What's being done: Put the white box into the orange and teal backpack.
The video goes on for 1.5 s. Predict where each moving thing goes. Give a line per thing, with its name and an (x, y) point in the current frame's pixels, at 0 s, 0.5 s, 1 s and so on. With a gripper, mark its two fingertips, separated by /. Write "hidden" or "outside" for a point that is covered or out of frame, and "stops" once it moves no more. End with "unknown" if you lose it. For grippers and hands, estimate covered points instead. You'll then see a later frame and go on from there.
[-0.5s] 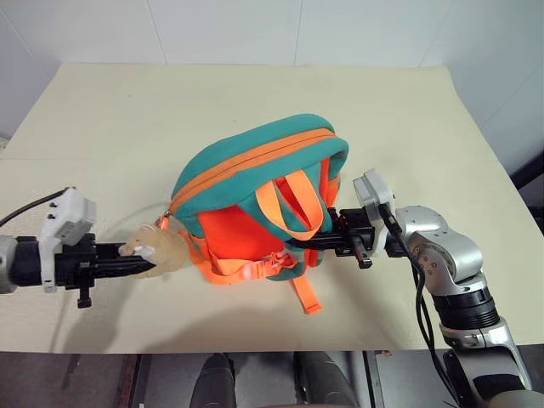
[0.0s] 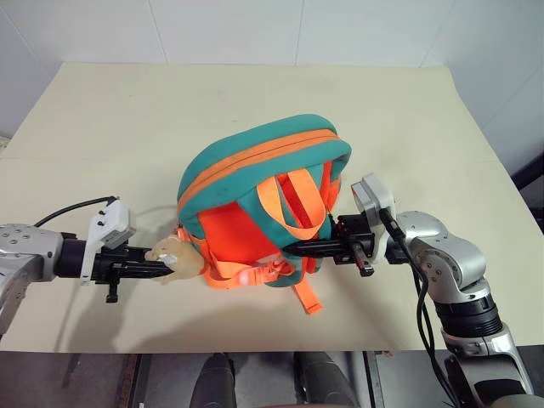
orange and teal backpack: (263, 198) (273, 203) (280, 204) (282, 203)
tan plush keychain: (178, 257) (186, 241) (189, 233) (184, 234)
left gripper: (174, 271)/(171, 261) (188, 251)/(184, 241) (189, 243)/(181, 227) (167, 243)/(152, 210)
right gripper: (281, 249)/(286, 244) (277, 261)/(283, 256) (285, 262)/(291, 248) (323, 261)/(325, 212)

